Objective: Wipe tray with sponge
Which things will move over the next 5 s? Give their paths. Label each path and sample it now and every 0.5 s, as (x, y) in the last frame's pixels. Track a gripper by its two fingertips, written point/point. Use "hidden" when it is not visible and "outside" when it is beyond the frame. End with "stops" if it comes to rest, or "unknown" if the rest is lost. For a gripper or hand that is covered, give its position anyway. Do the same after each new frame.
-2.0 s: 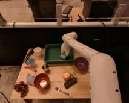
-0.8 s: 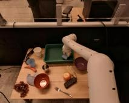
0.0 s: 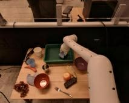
blue sponge: (62, 55) (62, 57) (66, 55) (62, 54) (61, 55) (63, 55) (66, 55) (60, 54) (60, 57) (60, 56) (60, 55)
robot's right gripper: (61, 53)/(61, 52) (61, 54)/(61, 54) (65, 53)/(65, 53) (62, 51)/(61, 51) (59, 53)/(59, 52) (63, 55)/(63, 55) (66, 52)/(65, 52) (59, 52)/(58, 52) (59, 55)/(58, 55) (65, 55)/(64, 55) (63, 52)/(62, 52)

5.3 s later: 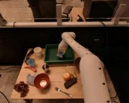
blue sponge: (60, 55) (60, 57) (64, 57) stops
robot's right gripper: (59, 53)/(58, 53) (59, 55)/(58, 55) (63, 55)/(63, 55) stops

